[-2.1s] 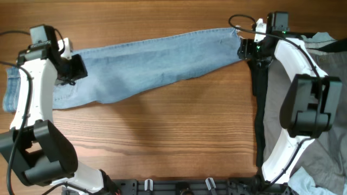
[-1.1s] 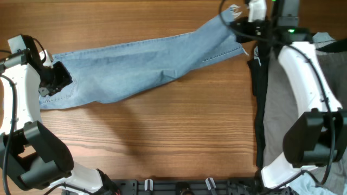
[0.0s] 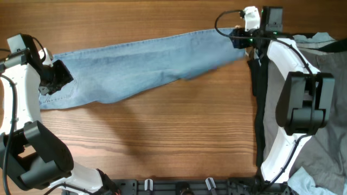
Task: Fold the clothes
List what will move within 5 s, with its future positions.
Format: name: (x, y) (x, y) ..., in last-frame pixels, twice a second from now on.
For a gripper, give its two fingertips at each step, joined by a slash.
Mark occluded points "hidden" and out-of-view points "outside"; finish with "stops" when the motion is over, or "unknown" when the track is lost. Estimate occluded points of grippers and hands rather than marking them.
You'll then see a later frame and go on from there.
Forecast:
light blue jeans: (119, 71) (119, 71) (119, 71) (114, 83) (113, 86) (113, 85) (114, 82) (114, 81) (114, 81) (114, 81) (114, 85)
robot's left gripper: (63, 85)/(72, 78) (65, 84)/(75, 77) (65, 83)/(76, 76) (69, 86)/(78, 80) (69, 88)/(80, 81) (69, 88)/(80, 80) (69, 88)/(80, 81) (91, 102)/(100, 96) (102, 115)/(102, 115) (97, 113)/(110, 104) (106, 117)/(106, 117)
robot's right gripper: (230, 36)/(242, 33) (238, 42)/(249, 42) (228, 46)/(240, 46) (229, 78)/(231, 79) (234, 94)/(247, 98) (234, 99)/(234, 100) (215, 25)/(215, 25) (237, 57)/(237, 57) (237, 63)/(237, 63) stops

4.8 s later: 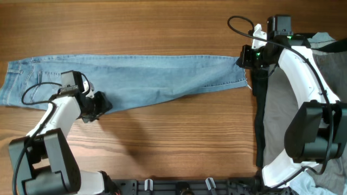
light blue jeans: (114, 81) (115, 90) (116, 89) stops
robot's left gripper: (102, 112)/(111, 106) (73, 92)/(73, 92) (85, 102)/(89, 99) (81, 100)/(87, 96) (78, 103)/(90, 93) (93, 95)/(102, 91) (76, 85)/(89, 76) (104, 74)/(112, 72) (111, 79)/(113, 78) stops
robot's right gripper: (238, 63)/(238, 63) (238, 66)/(238, 66) (233, 44)/(233, 44) (204, 25)/(205, 25) (241, 70)/(260, 73) (239, 78)/(253, 82) (236, 79)/(251, 85) (238, 78)/(249, 84) (233, 74)/(233, 74) (244, 65)/(259, 69) (231, 73)/(231, 73)

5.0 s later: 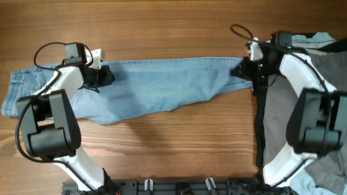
light blue jeans: (116, 88) (111, 89) (111, 89) (111, 89) (111, 89) (113, 87) (118, 84) (120, 82) (121, 79) (124, 76) (126, 74)
robot's left gripper: (110, 79)/(114, 78) (80, 66)/(88, 63) (93, 76)/(105, 73) (93, 76)/(105, 73) (90, 78)/(102, 74) (89, 77)/(102, 74) (88, 76)/(102, 72) (89, 77)/(102, 73) (88, 77)/(102, 73) (88, 76)/(102, 72) (54, 101)/(54, 101)
robot's right gripper: (231, 73)/(231, 73) (154, 82)/(167, 75) (177, 94)/(184, 85) (171, 114)/(174, 103) (158, 106)/(159, 99) (194, 44)/(194, 44) (219, 51)/(219, 51) (238, 70)/(255, 80) (197, 12)/(197, 12) (239, 34)/(239, 34) (209, 9)/(209, 9)

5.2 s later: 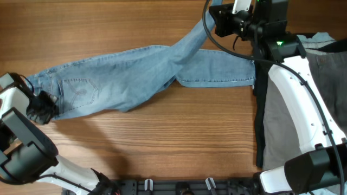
light blue jeans: (126, 74) (110, 83) (110, 84) (110, 84) (110, 85) (111, 85) (130, 81) (199, 65) (168, 73) (165, 75) (165, 75)
robot's left gripper: (58, 112)/(58, 112) (25, 111)/(25, 111) (27, 112)/(27, 112) (28, 111)/(28, 111) (27, 112)/(30, 107) (40, 90)/(45, 79) (44, 78)/(54, 68) (45, 79)/(55, 69) (45, 79)/(55, 69) (49, 78)/(61, 68) (109, 81)/(124, 77)
robot's right gripper: (209, 10)/(209, 10) outside (219, 45)/(220, 45) (204, 5)/(204, 5) (221, 56)/(233, 53) (230, 67)/(248, 70) (225, 76)/(225, 76) (256, 7)/(257, 7) (137, 60)/(137, 60) (129, 66)/(145, 60) (210, 48)/(227, 49)

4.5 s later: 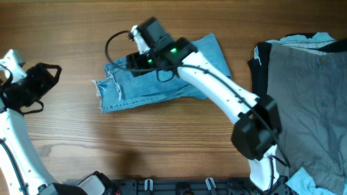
light blue jeans: (165, 75) (165, 75) (166, 75) (169, 76) (197, 68) (193, 74) (188, 79) (184, 83) (184, 80) stops
robot's left gripper: (49, 78)/(61, 68) (109, 81)/(124, 77) (115, 89)/(125, 84) (123, 85)/(131, 81) (132, 81)/(141, 78) (134, 81)/(140, 80) (149, 81)/(150, 80) (114, 68)/(117, 67) (139, 56)/(139, 56) (163, 100)/(163, 100) (163, 101)/(163, 101)
robot's right gripper: (129, 66)/(145, 60) (210, 48)/(227, 49) (214, 70)/(233, 72) (221, 79)/(221, 79) (218, 52)/(219, 51) (181, 60)/(189, 57) (176, 73)/(190, 68) (177, 85)/(181, 83) (184, 77)/(186, 75) (208, 88)/(208, 88) (207, 95)/(208, 95)

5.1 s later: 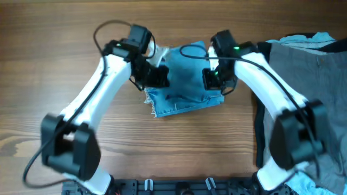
light blue jeans: (184, 80) (169, 73) (154, 67) (138, 60) (133, 56) (72, 49) stops
robot's left gripper: (169, 83)/(169, 83) (179, 99)/(179, 99) (117, 60)/(124, 57) (105, 81)/(120, 66) (135, 74)/(136, 74) (75, 69)/(75, 69) (56, 81)/(70, 62) (56, 79)/(94, 81) stops
robot's right gripper: (207, 86)/(208, 86) (228, 67)/(229, 67) (227, 60)/(228, 60) (225, 64)/(226, 64) (223, 65)/(224, 66) (223, 65)/(224, 66) (224, 59)/(227, 59) (267, 94)/(304, 93) (265, 101)/(301, 100) (248, 94)/(282, 87) (233, 105)/(261, 99)

